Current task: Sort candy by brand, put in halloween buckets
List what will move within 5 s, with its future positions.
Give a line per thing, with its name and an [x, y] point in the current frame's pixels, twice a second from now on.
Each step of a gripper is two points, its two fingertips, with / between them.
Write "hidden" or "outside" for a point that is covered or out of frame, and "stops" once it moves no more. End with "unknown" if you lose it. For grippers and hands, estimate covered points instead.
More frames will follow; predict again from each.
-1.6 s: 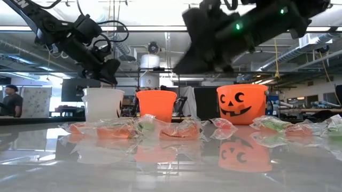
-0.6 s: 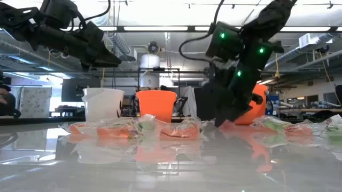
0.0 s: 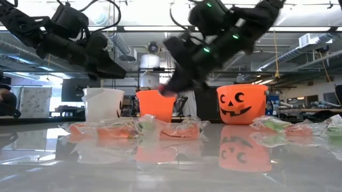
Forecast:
red wrapped candy: [166, 91] [146, 71] [134, 57] [131, 53] hidden hidden hidden [130, 119] [121, 103] [110, 68] hidden
robot's left gripper: [125, 77]/[126, 73] [134, 54]/[132, 45] [135, 57]/[133, 45] [135, 50]/[134, 43] [136, 43]/[136, 43] [135, 52]/[135, 52] [133, 42]/[133, 42] [133, 38]/[133, 37] [130, 29]/[130, 29] [117, 10]/[116, 10] [118, 16]/[118, 16]
robot's right gripper: [163, 94]/[164, 95] [133, 67]/[134, 67] [131, 58]/[132, 58] [129, 55]/[130, 56] [128, 56]/[134, 58] [132, 69]/[138, 71] [128, 110]/[135, 109] [133, 122]/[137, 121] [129, 112]/[130, 112] [109, 57]/[110, 57] [108, 71]/[112, 74]

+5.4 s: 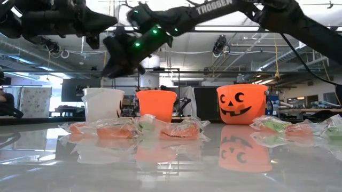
red wrapped candy: hidden hidden [126, 126] [130, 111] [142, 77] [144, 69] [144, 68] [143, 77] [130, 76] [96, 82] hidden
robot's left gripper: [117, 20]/[117, 20] [104, 18]/[104, 18] [104, 43]/[104, 43] [104, 72]/[103, 69] [124, 57]/[118, 48] [134, 71]/[133, 62] [136, 61]/[136, 60] [136, 67]/[136, 67] [126, 66]/[126, 66] [96, 73]/[96, 73] [93, 74]/[97, 75]
robot's right gripper: [101, 72]/[108, 75] [104, 100]/[112, 102] [124, 127]/[132, 127] [129, 114]/[130, 114] [145, 72]/[146, 72] [143, 71]/[144, 71] [144, 71]/[145, 71] [160, 89]/[164, 89] [160, 89]/[164, 89] [176, 101]/[180, 100] [176, 104]/[178, 104]

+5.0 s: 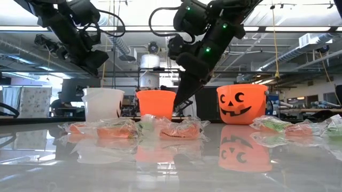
white ghost bucket: [103, 106] [103, 106] [107, 106] [112, 106] stops
orange wrapped candy: [82, 128] [82, 128] [82, 128] [82, 128] [82, 128] [82, 128] [82, 128] [87, 126] [104, 100] hidden hidden
robot's left gripper: [93, 73]/[97, 75] [89, 79]/[92, 81] [85, 88]/[88, 90] [93, 92]/[93, 92] [103, 77]/[104, 77] [107, 87]/[107, 86] [94, 111]/[91, 108] [98, 136]/[93, 135] [113, 103]/[113, 103] [126, 73]/[126, 73] [118, 84]/[122, 84]
robot's right gripper: [176, 104]/[179, 104] [177, 105]/[177, 104] [174, 103]/[177, 103] [175, 104]/[178, 105] [182, 107]/[184, 107] [184, 110]/[186, 109] [185, 116]/[188, 115] [184, 115]/[187, 114] [183, 114]/[186, 113] [177, 111]/[179, 110] [177, 111]/[179, 110]

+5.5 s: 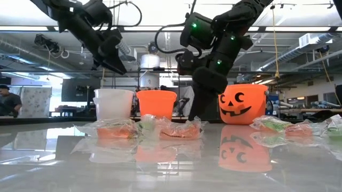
pale green wrapped candy: [194, 124] [173, 102] [154, 82] [150, 67] [146, 55] [146, 52] [143, 52] [127, 68] [114, 83] hidden hidden
robot's left gripper: [123, 74]/[126, 73] [130, 72]/[131, 70] [138, 66]/[139, 62] [141, 62]/[142, 58] [146, 57]/[146, 53] [146, 55]/[146, 51] [148, 51]/[148, 50] [129, 69]/[130, 68] [111, 84]/[114, 84] [118, 80]/[122, 79] [129, 76]/[130, 74]
robot's right gripper: [191, 120]/[191, 120] [189, 128]/[189, 128] [149, 74]/[149, 74] [143, 52]/[144, 52] [144, 47]/[144, 47] [143, 44]/[143, 43] [142, 42]/[143, 41] [159, 74]/[164, 71] [171, 101]/[174, 101] [168, 103]/[168, 104] [166, 118]/[166, 116]

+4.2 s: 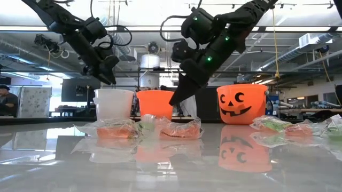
green wrapped candy: [148, 125] [148, 125] [148, 125] [149, 125] [149, 125] [150, 125] [151, 124] [152, 124] [153, 124] [151, 112] [141, 69]
pink wrapped candy: [164, 125] [164, 125] [161, 125] [153, 125] [147, 125] stops
robot's left gripper: [111, 84]/[116, 84] [123, 79]/[125, 78] [131, 73]/[131, 70] [128, 77]/[126, 71] [121, 88]/[119, 81] [120, 90]/[117, 84] [120, 89]/[117, 83] [125, 84]/[122, 77] [127, 81]/[125, 74] [127, 79]/[124, 73] [137, 67]/[136, 60]
robot's right gripper: [171, 104]/[173, 104] [169, 103]/[167, 105] [167, 126]/[166, 124] [155, 109]/[155, 109] [142, 83]/[142, 83] [150, 118]/[149, 115] [154, 119]/[154, 119] [149, 85]/[150, 85] [153, 117]/[152, 115] [154, 111]/[154, 111] [143, 69]/[143, 69]

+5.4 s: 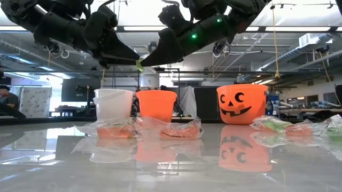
green wrapped candy: [143, 66] [137, 68] [124, 74] [113, 82] hidden hidden hidden hidden hidden hidden hidden
pink wrapped candy: [144, 125] [144, 125] [144, 125] [144, 125] [140, 105] [135, 69] [136, 59] hidden hidden hidden hidden
robot's left gripper: [139, 63]/[140, 58] [138, 61]/[139, 61] [118, 71]/[118, 71] [106, 78]/[111, 78] [121, 69]/[122, 65] [130, 60]/[130, 55] [136, 62]/[136, 58] [126, 68]/[126, 67] [105, 79]/[109, 78] [115, 76]/[118, 72] [112, 76]/[111, 69]
robot's right gripper: [141, 63]/[141, 63] [143, 66]/[144, 66] [148, 97]/[152, 98] [144, 119]/[146, 117] [145, 113]/[145, 113] [138, 67]/[139, 67] [138, 57]/[139, 57] [139, 79]/[143, 81] [135, 90]/[138, 94] [131, 105]/[131, 107] [131, 112]/[129, 114]

